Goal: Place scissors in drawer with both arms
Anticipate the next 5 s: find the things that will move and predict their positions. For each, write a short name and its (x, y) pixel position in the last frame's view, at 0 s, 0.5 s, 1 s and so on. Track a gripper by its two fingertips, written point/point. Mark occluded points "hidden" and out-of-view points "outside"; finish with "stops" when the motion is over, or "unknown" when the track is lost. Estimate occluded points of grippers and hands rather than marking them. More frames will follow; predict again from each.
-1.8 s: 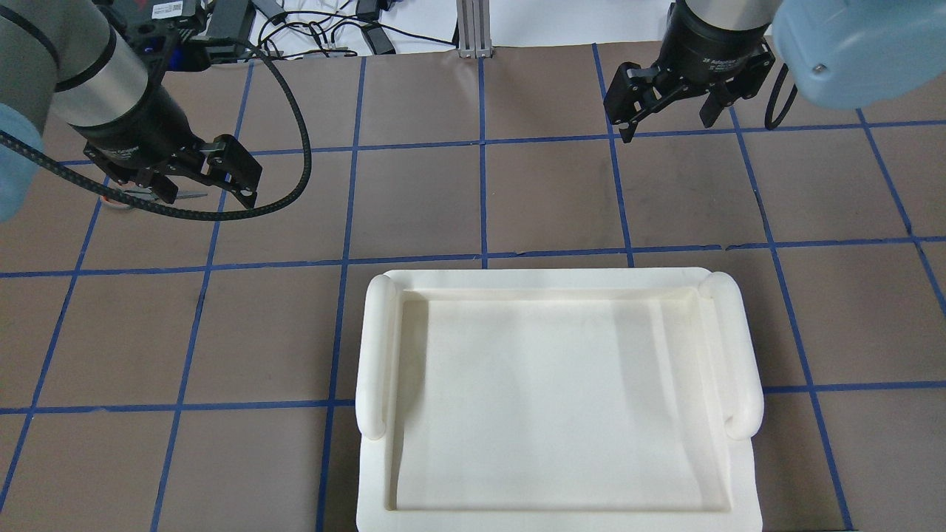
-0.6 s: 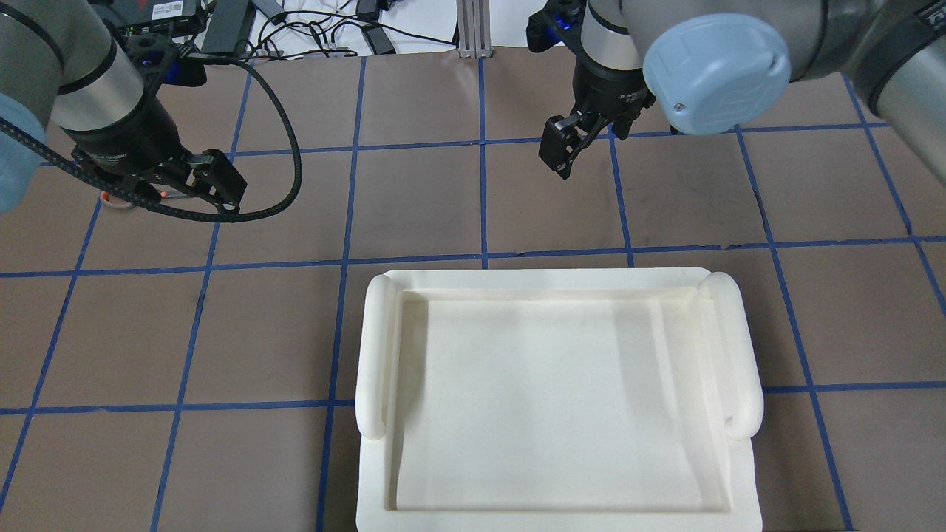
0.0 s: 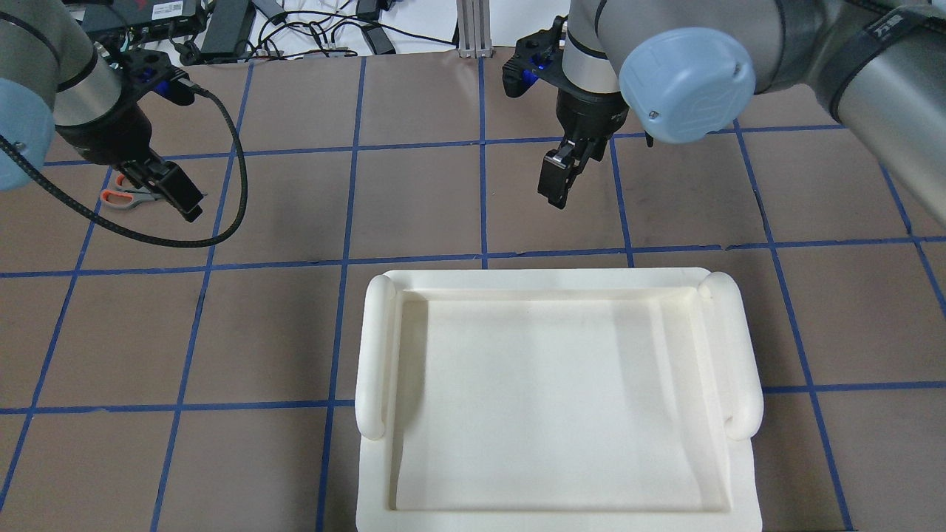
robot's left gripper: (147, 185)/(196, 215) (131, 186)/(156, 225) (141, 183)/(149, 226) (138, 180)/(139, 221) (145, 175)/(143, 216) (149, 171)/(144, 212) (155, 173)/(147, 213) (153, 179)/(145, 217) (150, 190)/(145, 215) (150, 197)/(148, 207) (148, 196)/(148, 198)
robot's right gripper: (558, 203)/(593, 159) (560, 210)/(584, 164) (555, 230)/(565, 182) (551, 243)/(557, 196) (539, 229)/(540, 181) (527, 257)/(524, 212) (528, 260)/(525, 218) (531, 272)/(528, 231) (534, 284)/(530, 243) (530, 295)/(526, 254) (528, 298)/(524, 257)

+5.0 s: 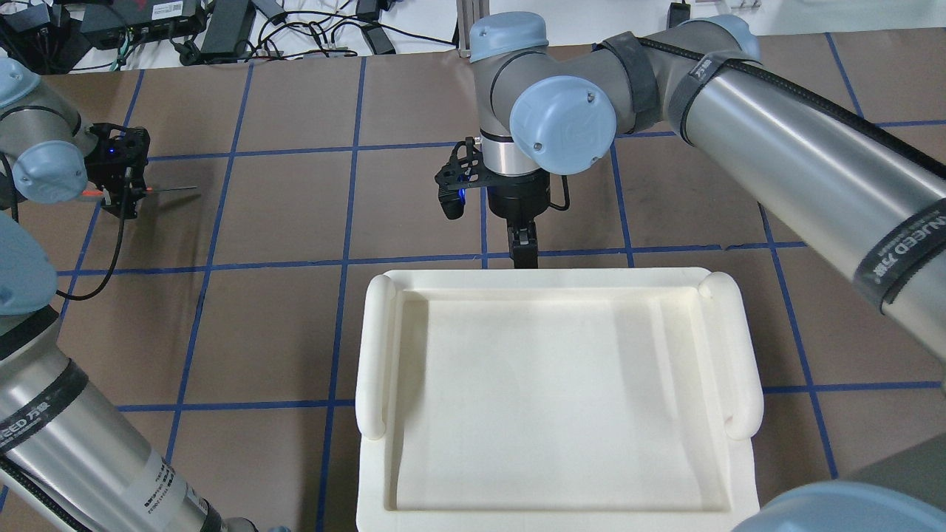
orange-handled scissors: (136, 192) (142, 178) (150, 162) (159, 154) (161, 157) stops
robot's left gripper: (148, 196)/(148, 198) (153, 182)/(153, 182) (171, 171)/(171, 171) (182, 166)/(182, 166) (183, 169)/(183, 169) stops
robot's right gripper: (528, 298)/(524, 257) (528, 300)/(524, 260) (529, 304)/(524, 264) (530, 307)/(525, 268) (528, 300)/(522, 261) (527, 299)/(522, 259) (528, 298)/(522, 258) (524, 291)/(518, 250) (520, 281)/(514, 239) (515, 265)/(509, 222) (515, 254)/(508, 210)

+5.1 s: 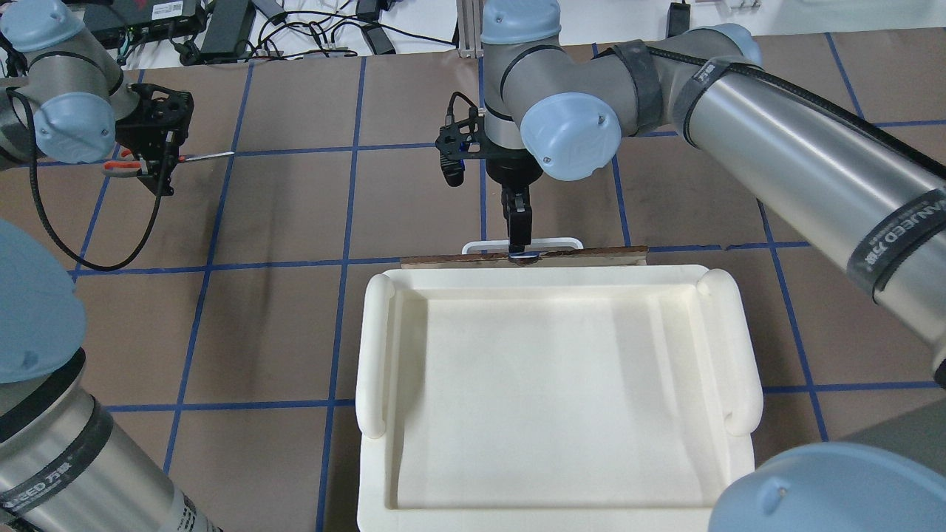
orange-handled scissors: (164, 163) (164, 163) (164, 163) (166, 163) (167, 164) (171, 163) (181, 157) (211, 143) (263, 134) (334, 134) (406, 152)
wooden drawer with white handle: (526, 307) (526, 288) (526, 271) (527, 259) (528, 247) stops
robot's left gripper: (184, 174)/(184, 174) (184, 174)/(184, 174) (185, 176)/(185, 176) (186, 177)/(186, 177) (187, 176)/(187, 176) (193, 174)/(193, 174) (203, 170)/(203, 170) (225, 156)/(225, 156) (282, 141)/(282, 141) (356, 145)/(356, 145) (423, 171)/(423, 171)
robot's right gripper: (516, 249)/(510, 205) (517, 231)/(512, 188) (517, 213)/(513, 170) (521, 199)/(517, 156) (519, 191)/(515, 147) (517, 186)/(513, 142) (519, 178)/(515, 132) (555, 166)/(552, 115) (607, 179)/(610, 123) (627, 183)/(660, 133) (624, 173)/(680, 136)

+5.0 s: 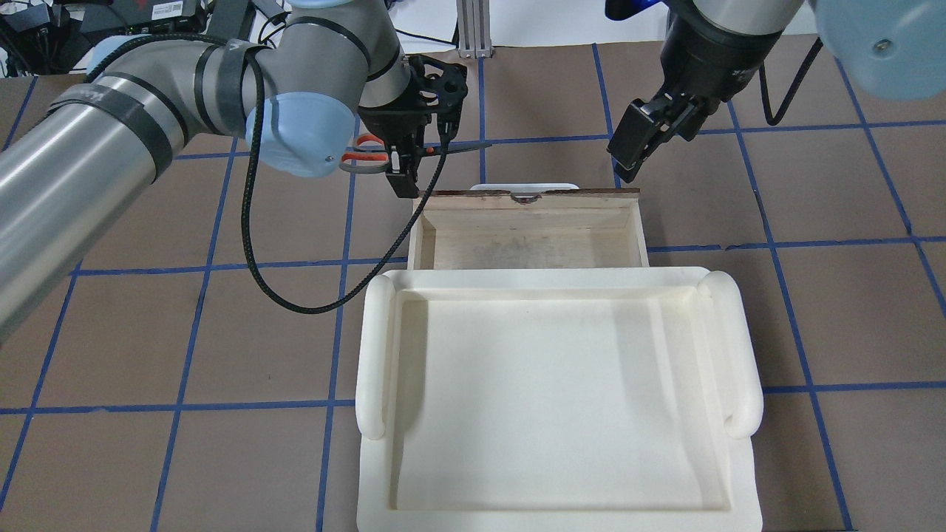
orange-handled scissors: (406, 152) (464, 194) (495, 229) (496, 237) stops
robot's left gripper: (424, 172)/(424, 172) (472, 209)/(472, 209) (496, 244)/(496, 244) (499, 234)/(497, 256) (481, 189)/(478, 247) (418, 146)/(429, 206) (313, 105)/(355, 150) (224, 118)/(287, 134) (187, 151)/(256, 149) (168, 171)/(243, 163) (172, 191)/(247, 183)
robot's right gripper: (624, 173)/(681, 135) (626, 155)/(687, 119) (625, 154)/(693, 127) (624, 150)/(697, 129) (645, 152)/(722, 134) (651, 152)/(731, 136) (645, 150)/(726, 137) (648, 147)/(729, 134) (649, 146)/(731, 133) (658, 143)/(741, 133) (656, 148)/(739, 142)

